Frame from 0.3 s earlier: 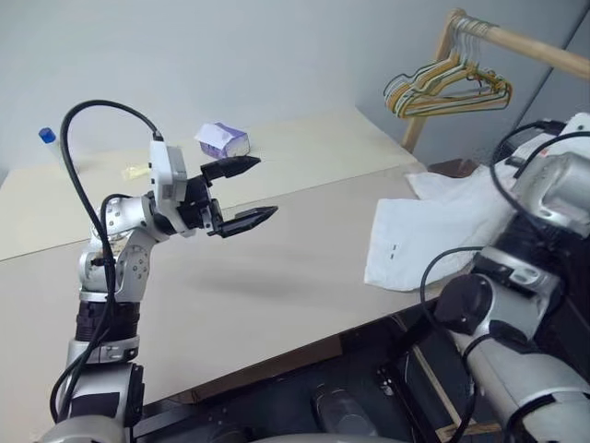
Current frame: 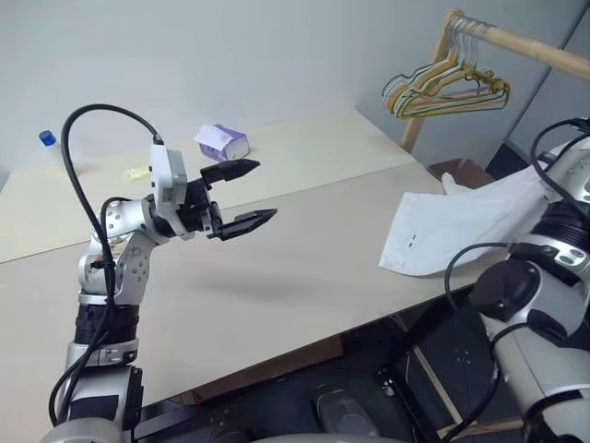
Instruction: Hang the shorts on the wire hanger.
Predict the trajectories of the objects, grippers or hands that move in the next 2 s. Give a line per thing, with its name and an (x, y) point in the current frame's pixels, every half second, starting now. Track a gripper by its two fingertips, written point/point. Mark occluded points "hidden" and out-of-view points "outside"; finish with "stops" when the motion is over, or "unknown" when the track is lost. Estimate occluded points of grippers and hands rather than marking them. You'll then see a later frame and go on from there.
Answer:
white shorts: (489, 216) (505, 221) (503, 224) stops
left gripper: (260, 163)/(277, 210) (263, 166)/(279, 213) (264, 169)/(279, 216) (250, 168)/(268, 213) (230, 167)/(252, 207)

